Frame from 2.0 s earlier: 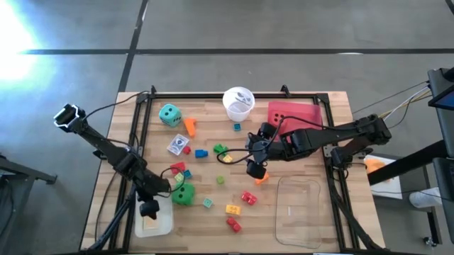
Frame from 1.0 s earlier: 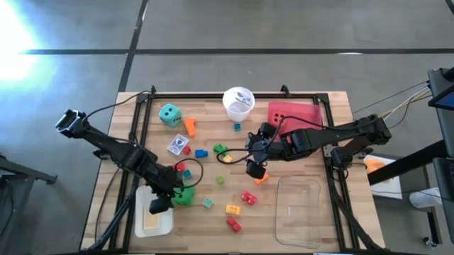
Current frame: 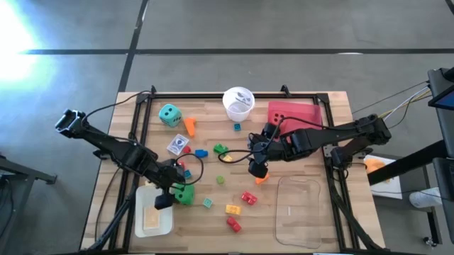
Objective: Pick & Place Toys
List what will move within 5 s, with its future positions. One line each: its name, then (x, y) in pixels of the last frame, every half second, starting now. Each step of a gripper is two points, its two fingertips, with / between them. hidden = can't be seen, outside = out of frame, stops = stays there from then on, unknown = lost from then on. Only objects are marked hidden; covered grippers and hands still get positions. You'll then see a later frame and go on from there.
robot's left gripper: (181, 184)/(179, 203) (183, 179)/(181, 199) (180, 167)/(188, 182) (171, 163)/(176, 179) (170, 161)/(176, 176) (172, 162)/(179, 176) (175, 166)/(179, 175) (177, 167)/(180, 174) (178, 172)/(179, 175) stops
robot's right gripper: (247, 158)/(254, 141) (249, 157)/(257, 141) (247, 161)/(258, 148) (248, 160)/(258, 147) (247, 160)/(258, 147) (247, 161)/(257, 146) (248, 161)/(257, 146) (248, 161)/(257, 146) (248, 161)/(257, 146) (248, 161)/(257, 147) (244, 164)/(253, 150)

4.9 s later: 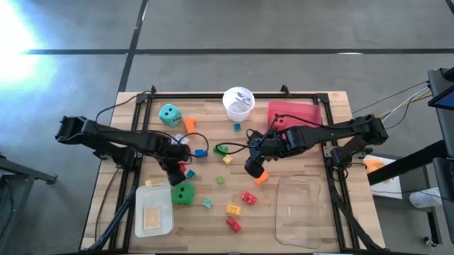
red sloped toy block: (181, 167) (196, 159) (213, 150) (216, 149) (217, 148) (217, 147) (241, 158) (265, 170) (285, 182) (289, 196) (292, 204)
robot's left gripper: (177, 173)/(177, 173) (198, 164)/(198, 164) (213, 158)/(213, 158) (216, 156)/(216, 156) (217, 153)/(217, 153) (217, 151)/(216, 155) (216, 153)/(215, 159) (210, 155)/(212, 162) (206, 151)/(208, 157) stops
robot's right gripper: (247, 162)/(256, 148) (222, 167)/(228, 153) (213, 154)/(219, 142) (212, 151)/(217, 141) (213, 147)/(215, 144) (214, 149)/(215, 145) (224, 160)/(225, 156) (259, 179)/(260, 175) (286, 185)/(288, 181) (289, 205)/(292, 202) (285, 203)/(289, 200)

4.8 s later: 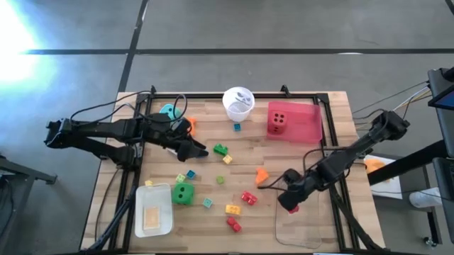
red sloped toy block: (292, 205) (292, 202) (291, 200) (291, 200) hidden hidden hidden (286, 198) stops
robot's left gripper: (206, 148)/(208, 154) (205, 149)/(208, 155) (205, 149)/(208, 155) (205, 149)/(208, 155) (205, 149)/(208, 155) (205, 149)/(208, 155) (205, 149)/(208, 155) (205, 150)/(207, 156) (200, 154)/(203, 159) (186, 148)/(188, 152) (185, 147)/(187, 151)
robot's right gripper: (286, 203)/(290, 200) (287, 199)/(291, 196) (286, 198)/(289, 194) (286, 198)/(289, 194) (284, 200)/(291, 192) (282, 203)/(292, 191) (282, 204)/(292, 191) (290, 196)/(297, 179) (271, 183)/(269, 165) (265, 182)/(259, 167) (264, 184)/(255, 171)

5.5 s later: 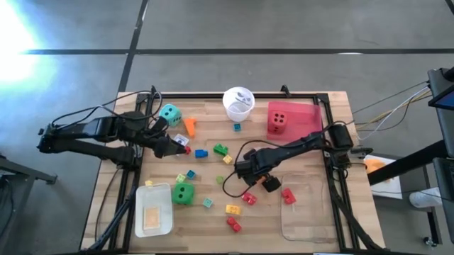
orange toy block: (261, 176) (260, 176) (259, 176) (265, 175) (284, 181) (299, 198) hidden hidden hidden hidden hidden
robot's right gripper: (265, 181)/(256, 168) (263, 178)/(257, 169) (261, 182)/(257, 172) (268, 181)/(267, 170) (288, 189)/(290, 177) (303, 208)/(305, 196) (302, 216)/(304, 203) (297, 221)/(297, 208) stops

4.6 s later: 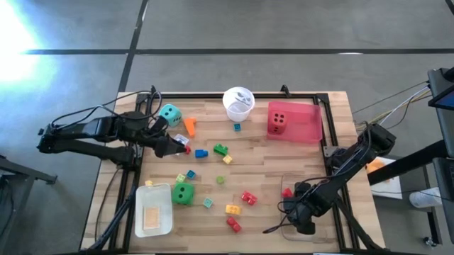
robot's left gripper: (185, 146)/(187, 150) (185, 145)/(187, 150) (185, 145)/(187, 150) (185, 144)/(188, 148) (185, 141)/(190, 145) (178, 139)/(186, 142) (176, 140)/(184, 143) (176, 140)/(184, 143) (170, 140)/(178, 144) stops
robot's right gripper: (300, 218)/(299, 206) (300, 220)/(299, 205) (301, 221)/(300, 205) (303, 229)/(303, 211) (300, 224)/(303, 207) (288, 206)/(293, 189) (260, 194)/(267, 179) (250, 195)/(256, 181) (248, 203)/(253, 189) (249, 203)/(254, 189) (252, 203)/(256, 188)

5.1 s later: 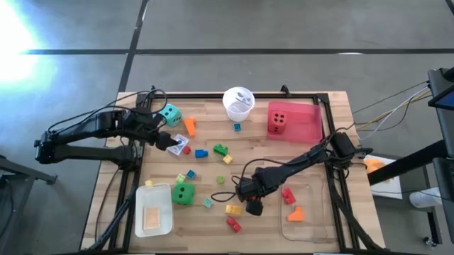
red toy brick: (250, 198) hidden hidden (279, 195) (296, 199) (294, 200) (293, 201) (293, 200) hidden hidden hidden
robot's right gripper: (253, 202)/(256, 189) (252, 200)/(253, 192) (255, 198)/(257, 191) (285, 201)/(287, 193) (306, 204)/(308, 197) (300, 208)/(302, 201) (299, 203)/(302, 197) (302, 201)/(304, 195) (303, 200)/(306, 194) (304, 203)/(306, 197) (302, 207)/(303, 200)

